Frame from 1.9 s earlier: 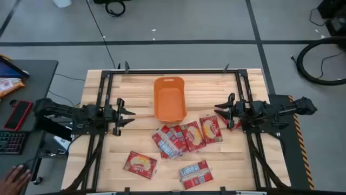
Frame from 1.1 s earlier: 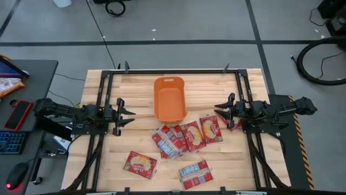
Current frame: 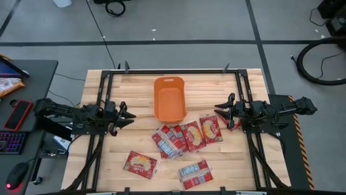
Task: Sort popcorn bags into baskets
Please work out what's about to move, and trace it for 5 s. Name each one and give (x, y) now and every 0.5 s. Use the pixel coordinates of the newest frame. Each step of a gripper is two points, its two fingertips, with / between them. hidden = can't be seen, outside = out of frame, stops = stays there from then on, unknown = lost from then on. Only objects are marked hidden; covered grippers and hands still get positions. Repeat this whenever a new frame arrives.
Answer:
red popcorn bag: (141, 165) (141, 165) (141, 165) (141, 165) (141, 165) (140, 166) (139, 166) (139, 166) (139, 166) (147, 162) (156, 122)
robot's left gripper: (136, 117)/(134, 121) (139, 132)/(137, 136) (151, 134)/(150, 138) (142, 157)/(140, 161) (147, 170)/(146, 175) (142, 173)/(141, 178) (133, 176)/(132, 181) (133, 172)/(132, 177) (134, 171)/(133, 175) (139, 167)/(139, 168) (155, 119)/(155, 120)

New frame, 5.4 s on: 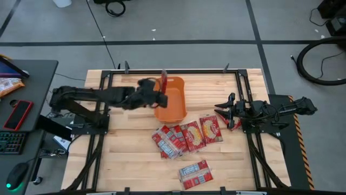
red popcorn bag: (164, 84) (169, 95) (169, 103) (171, 107) stops
red popcorn bag: (170, 141) (170, 141) (170, 141) (170, 141) (170, 141) (170, 141) (169, 140) (166, 140) (167, 124) (168, 105) (169, 95)
robot's left gripper: (164, 93)/(165, 93) (170, 100)/(171, 101) (167, 103)/(170, 103) (177, 122)/(178, 125) (174, 141)/(173, 146) (166, 147)/(164, 153) (163, 145)/(160, 150) (161, 146)/(161, 147) (168, 140)/(168, 140) (172, 110)/(172, 110) (167, 94)/(167, 94)

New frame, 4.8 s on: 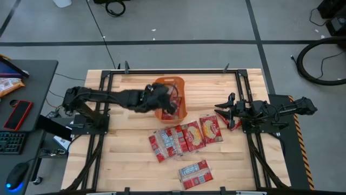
red popcorn bag: (169, 94) (170, 97) (171, 100) stops
red popcorn bag: (162, 146) (162, 146) (162, 146) (162, 146) (162, 146) (162, 145) (162, 144) (165, 136) (171, 124) (172, 114) (168, 107)
robot's left gripper: (170, 96)/(171, 96) (164, 95)/(164, 95) (161, 96)/(161, 96) (169, 102)/(171, 106) (174, 135)/(173, 139) (162, 149)/(158, 154) (157, 147)/(153, 152) (155, 147)/(155, 147) (162, 140)/(162, 140) (167, 105)/(167, 105) (160, 99)/(160, 99)

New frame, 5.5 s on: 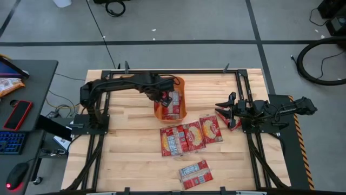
red popcorn bag: (174, 141) (174, 141) (174, 141) (174, 141) (174, 141) (175, 140) (182, 134) (186, 114) (168, 104) stops
robot's left gripper: (158, 98)/(158, 99) (161, 96)/(163, 98) (181, 120)/(181, 124) (176, 141)/(173, 145) (173, 141)/(168, 145) (170, 143)/(170, 143) (176, 138)/(176, 138) (178, 107)/(178, 107) (165, 99)/(165, 99) (161, 98)/(162, 98) (160, 96)/(163, 97)

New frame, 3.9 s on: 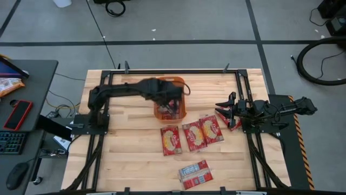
robot's left gripper: (166, 101)/(166, 101) (163, 98)/(163, 98) (157, 95)/(160, 97) (173, 111)/(174, 114) (174, 133)/(172, 138) (167, 140)/(163, 144) (163, 138)/(158, 142) (165, 141)/(163, 143) (166, 142)/(166, 142) (168, 144)/(167, 146) (165, 140)/(162, 144)

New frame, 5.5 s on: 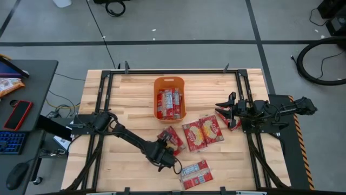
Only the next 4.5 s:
red popcorn bag: (171, 141) (170, 144) hidden hidden (168, 93) (168, 95) (169, 97) stops
robot's left gripper: (163, 143)/(163, 144) (171, 142)/(171, 142) (179, 133)/(179, 133) (177, 110)/(177, 110) (169, 91)/(169, 91) (162, 94)/(162, 94) (158, 91)/(156, 94) (189, 108)/(187, 112) (193, 131)/(191, 135) (170, 133)/(169, 135)

